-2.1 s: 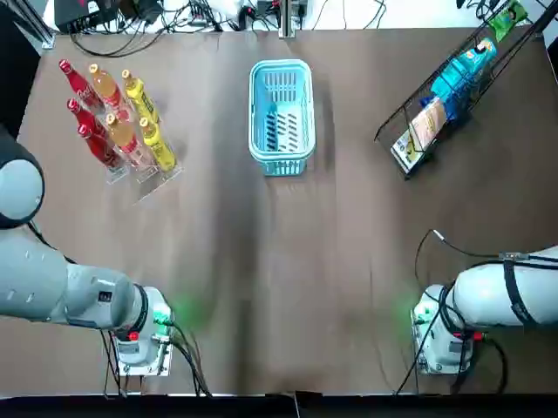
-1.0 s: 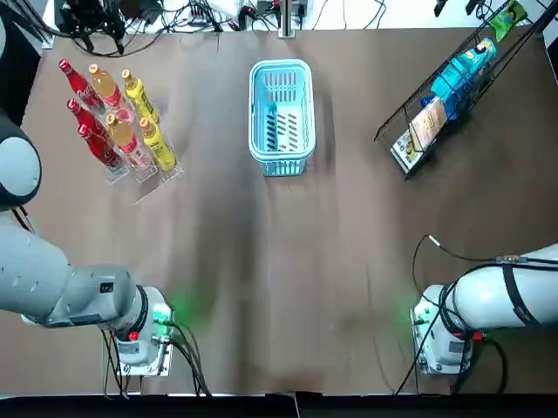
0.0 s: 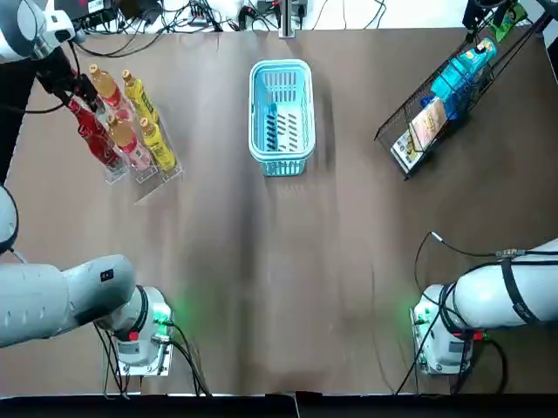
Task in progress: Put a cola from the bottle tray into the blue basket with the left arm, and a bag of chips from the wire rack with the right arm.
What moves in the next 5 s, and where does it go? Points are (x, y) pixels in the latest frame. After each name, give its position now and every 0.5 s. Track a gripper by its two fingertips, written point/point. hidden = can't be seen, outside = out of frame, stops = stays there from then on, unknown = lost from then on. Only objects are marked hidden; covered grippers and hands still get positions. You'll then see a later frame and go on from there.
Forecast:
red cola bottle: (92, 125) (92, 125) (92, 125) (90, 119) (77, 98) (79, 76) (126, 71) (176, 78) (221, 89) (246, 94) (247, 93)
teal bag of chips: (475, 59) (475, 59) (476, 61) (479, 58) (485, 46) (481, 34) (446, 33) (394, 41) (345, 59) (312, 72) (296, 80)
left gripper: (71, 106)/(97, 111) (78, 109)/(90, 112) (79, 110)/(89, 112) (74, 101)/(85, 104) (58, 77)/(70, 80) (57, 52)/(71, 54) (102, 44)/(118, 43) (155, 49)/(171, 48) (205, 66)/(220, 64) (232, 74)/(247, 72) (233, 73)/(248, 71)
right gripper: (468, 41)/(497, 26) (462, 61)/(485, 48) (466, 61)/(481, 52) (471, 55)/(480, 50) (476, 44)/(484, 38) (472, 32)/(480, 26) (439, 29)/(446, 24) (387, 36)/(394, 31) (338, 56)/(345, 52) (304, 71)/(311, 66) (289, 79)/(296, 74)

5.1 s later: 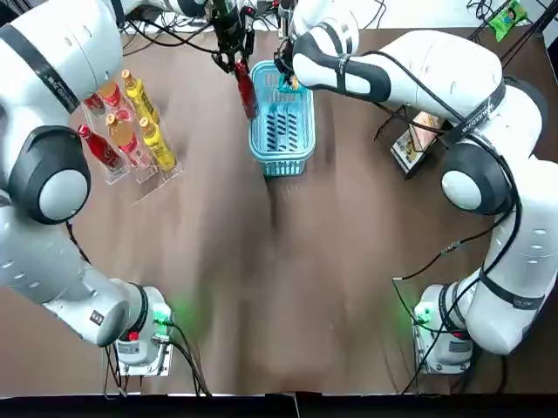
red cola bottle: (248, 92) (250, 92) (257, 91) (268, 90) (275, 97) (285, 118) (291, 129) (293, 133) (297, 133) stops
teal bag of chips: (292, 82) (284, 102) (280, 117) stops
left gripper: (234, 73)/(248, 71) (237, 73)/(252, 71) (244, 74)/(259, 71) (256, 74)/(271, 71) (264, 81)/(279, 77) (274, 104)/(289, 100) (281, 117)/(295, 112) (283, 123)/(297, 118) (279, 121)/(299, 111) (260, 89)/(284, 70) (204, 54)/(233, 42)
right gripper: (285, 81)/(292, 77) (285, 65)/(302, 63) (302, 46)/(320, 43) (374, 17)/(390, 15) (433, 15)/(458, 14) (447, 17)/(479, 17) (450, 19)/(481, 19) (452, 20)/(484, 19) (450, 21)/(482, 20) (454, 19)/(486, 19) (449, 19)/(481, 19)

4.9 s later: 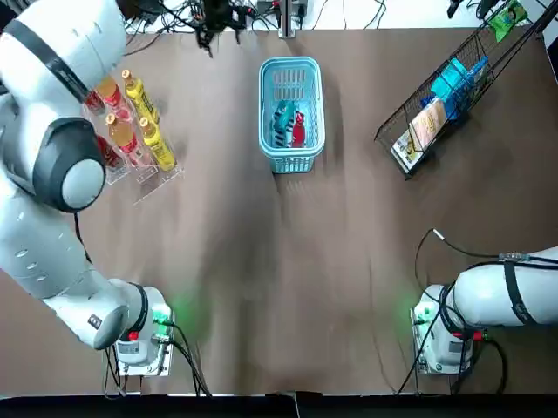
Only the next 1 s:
left gripper: (211, 57)/(239, 44) (168, 42)/(199, 37) (135, 33)/(167, 28)

